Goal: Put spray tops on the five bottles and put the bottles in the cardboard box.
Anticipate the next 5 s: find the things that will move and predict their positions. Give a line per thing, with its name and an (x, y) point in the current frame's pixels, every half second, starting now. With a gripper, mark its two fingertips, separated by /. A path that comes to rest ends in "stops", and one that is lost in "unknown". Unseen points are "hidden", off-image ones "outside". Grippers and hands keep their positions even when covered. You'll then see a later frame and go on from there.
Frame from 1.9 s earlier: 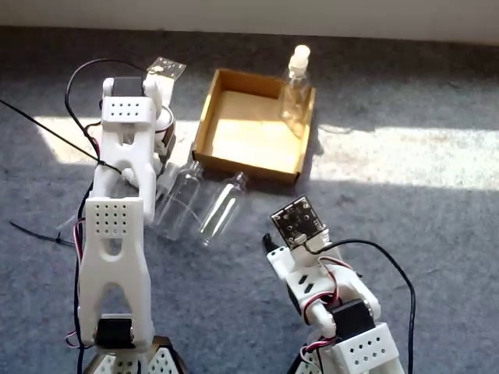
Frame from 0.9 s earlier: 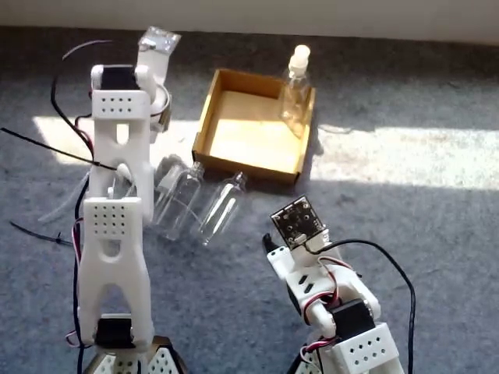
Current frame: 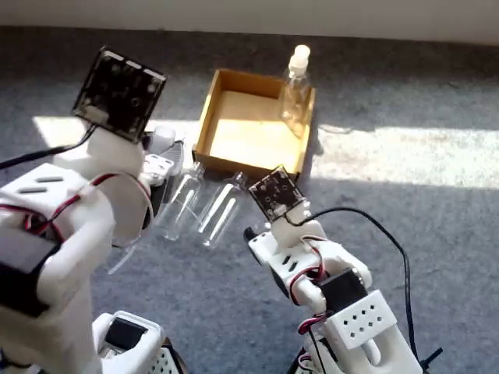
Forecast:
white spray top with tube: (158, 158) (163, 122) (207, 134) (212, 126) (212, 127) (225, 141) (217, 128) (217, 129) (219, 134) (220, 132) (225, 139)
left gripper: (147, 136)/(182, 141) (153, 101)/(186, 100) (190, 111)/(223, 106) (195, 103)/(228, 98) (195, 104)/(226, 100) (210, 122)/(239, 119) (199, 106)/(234, 103) (200, 106)/(233, 103) (203, 113)/(234, 109) (203, 110)/(235, 107) (211, 115)/(241, 113)
right gripper: (248, 230)/(274, 212) (215, 231)/(242, 209) (217, 229)/(241, 207) (217, 227)/(243, 205) (218, 226)/(243, 204) (224, 222)/(251, 202) (225, 220)/(250, 200) (221, 223)/(246, 202) stops

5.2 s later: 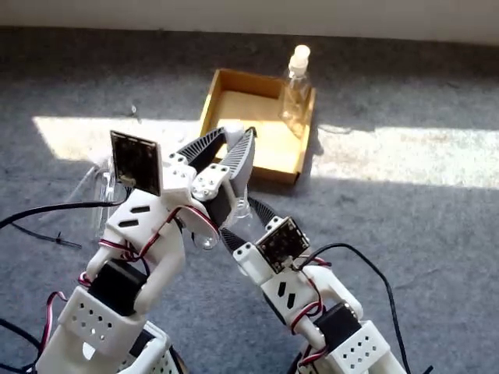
white spray top with tube: (236, 154) (247, 178) (250, 183) (251, 185) (262, 177) (275, 166) (301, 139) (325, 100) (304, 65) (294, 88) (289, 90)
clear plastic bottle: (244, 229) (252, 224) (254, 230) (255, 232) (261, 221) (268, 207) (287, 180) (305, 141) (292, 103) (290, 123) (288, 123)
left gripper: (225, 129)/(253, 129) (238, 157)/(265, 163) (241, 164)/(268, 171) (243, 168)/(269, 175) (238, 165)/(272, 180) (232, 160)/(274, 185) (203, 165)/(249, 186) (165, 182)/(210, 194) (153, 213)/(195, 229) stops
right gripper: (221, 228)/(248, 197) (235, 221)/(265, 185) (238, 227)/(267, 191) (238, 229)/(267, 194) (246, 216)/(278, 182) (255, 199)/(290, 167) (274, 160)/(314, 142) (292, 107)/(335, 107) (278, 73)/(316, 71) (272, 97)/(306, 94) (269, 100)/(302, 95)

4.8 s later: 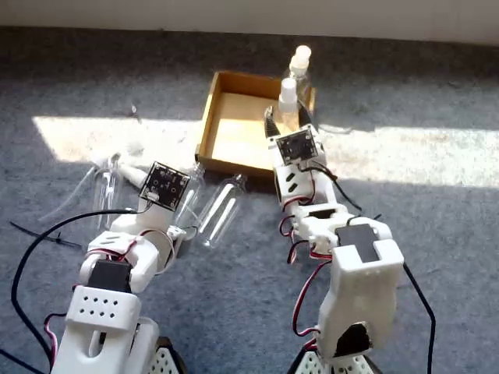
white spray top with tube: (288, 97) (290, 79) (291, 81) (294, 82) (296, 83) stops
clear plastic bottle: (287, 129) (288, 114) (290, 116) (292, 118) (293, 121) stops
left gripper: (153, 213)/(195, 229) (153, 213)/(195, 229) (153, 213)/(195, 229) (153, 214)/(195, 230) (154, 215)/(195, 231) (154, 216)/(196, 232) (154, 216)/(195, 232) (150, 216)/(192, 231) (147, 216)/(189, 230) (98, 208)/(143, 216) (39, 199)/(85, 199)
right gripper: (269, 108)/(301, 103) (270, 87)/(303, 83) (272, 88)/(304, 83) (277, 84)/(311, 77) (281, 79)/(317, 71) (285, 76)/(325, 65) (282, 81)/(334, 70) (264, 105)/(326, 94) (247, 129)/(317, 118) (228, 162)/(292, 154) (209, 198)/(263, 192)

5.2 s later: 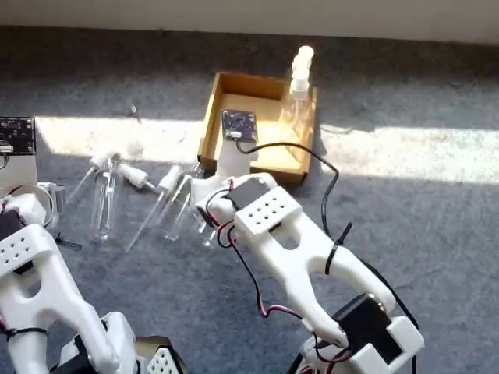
clear plastic bottle: (219, 212) (222, 213) (223, 214) (224, 216) (241, 226) (270, 242) (337, 247) (357, 253) (360, 252) (366, 249) (392, 240)
left gripper: (16, 195)/(62, 192) (27, 192)/(73, 189) (31, 191)/(78, 189) (31, 191)/(79, 189) (31, 191)/(79, 189) (31, 191)/(79, 189) (35, 188)/(83, 186) (43, 187)/(91, 189) stops
right gripper: (201, 212)/(251, 207) (209, 202)/(254, 204) (210, 204)/(253, 207) (210, 205)/(246, 214) (226, 215)/(259, 220) (253, 232)/(286, 226) (316, 235)/(350, 224) (338, 242)/(371, 234) (340, 242)/(375, 239) (345, 239)/(382, 239) (368, 225)/(405, 227)

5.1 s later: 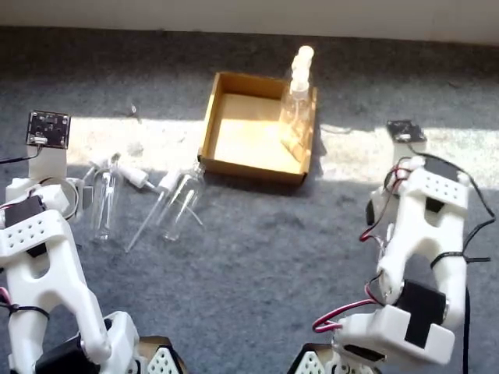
clear plastic bottle: (398, 238) (446, 218) (450, 220) (449, 217) (449, 215) (448, 213) (448, 213) (451, 202) (437, 168) (398, 206) hidden
left gripper: (45, 187)/(93, 189) (45, 187)/(93, 189) (45, 187)/(93, 189) (45, 187)/(93, 189) (45, 187)/(93, 189) (45, 187)/(93, 189) (45, 187)/(93, 189) (54, 192)/(101, 196) (86, 163)/(138, 164) (125, 162)/(168, 159) (128, 184)/(166, 173)
right gripper: (373, 223)/(409, 224) (421, 218)/(459, 212) (425, 219)/(462, 213) (422, 216)/(461, 217) (418, 213)/(460, 221) (418, 211)/(460, 223) (420, 210)/(460, 221) (431, 192)/(468, 201) (421, 138)/(462, 148) (374, 170)/(421, 173) (326, 210)/(366, 206)

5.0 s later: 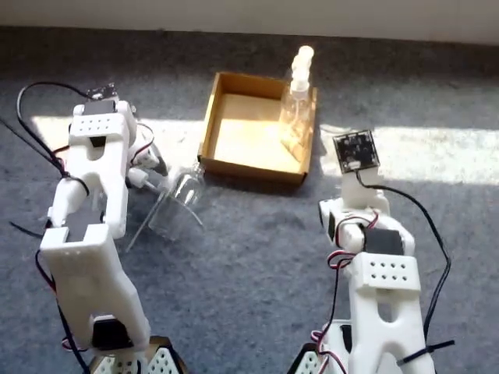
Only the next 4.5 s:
clear plastic bottle: hidden hidden hidden hidden (281, 220) (253, 218) (237, 230) (237, 230) (241, 225) (242, 224)
white spray top with tube: (145, 183) (144, 184) (138, 141) (142, 127) (156, 151) (164, 152) (177, 161) (187, 163) (189, 163) (193, 164)
left gripper: (128, 184)/(166, 173) (130, 185)/(154, 174) (123, 140)/(144, 130) (128, 120)/(153, 115) (143, 137)/(174, 139) (151, 136)/(185, 138) (157, 145)/(194, 140) (164, 150)/(205, 144) (165, 152)/(207, 145) (169, 153)/(210, 146)
right gripper: (326, 210)/(366, 206) (315, 208)/(353, 200) (310, 209)/(346, 199) (293, 211)/(328, 199) (266, 212)/(299, 197) (233, 208)/(261, 190) (217, 222)/(236, 202) (216, 222)/(236, 201) (221, 217)/(242, 199) (222, 216)/(243, 198)

